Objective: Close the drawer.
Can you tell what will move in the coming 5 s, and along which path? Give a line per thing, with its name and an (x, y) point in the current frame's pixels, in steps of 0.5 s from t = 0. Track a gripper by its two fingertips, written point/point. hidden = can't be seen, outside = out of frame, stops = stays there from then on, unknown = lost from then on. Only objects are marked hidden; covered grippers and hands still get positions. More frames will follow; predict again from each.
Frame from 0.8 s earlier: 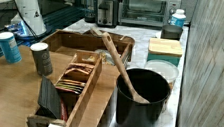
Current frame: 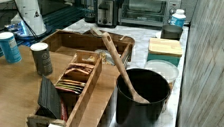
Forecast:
wooden drawer: (86, 53) (86, 53) (86, 53) (86, 53) (85, 55) (84, 56) (83, 58) (75, 67) (63, 81) hidden hidden
black robot gripper: outside outside outside (100, 36)/(103, 35) (99, 37)/(101, 37) (97, 40)/(99, 39) (95, 42)/(97, 41) (87, 47)/(90, 46) (76, 54)/(80, 53) (75, 55)/(79, 54) (75, 55)/(78, 54)

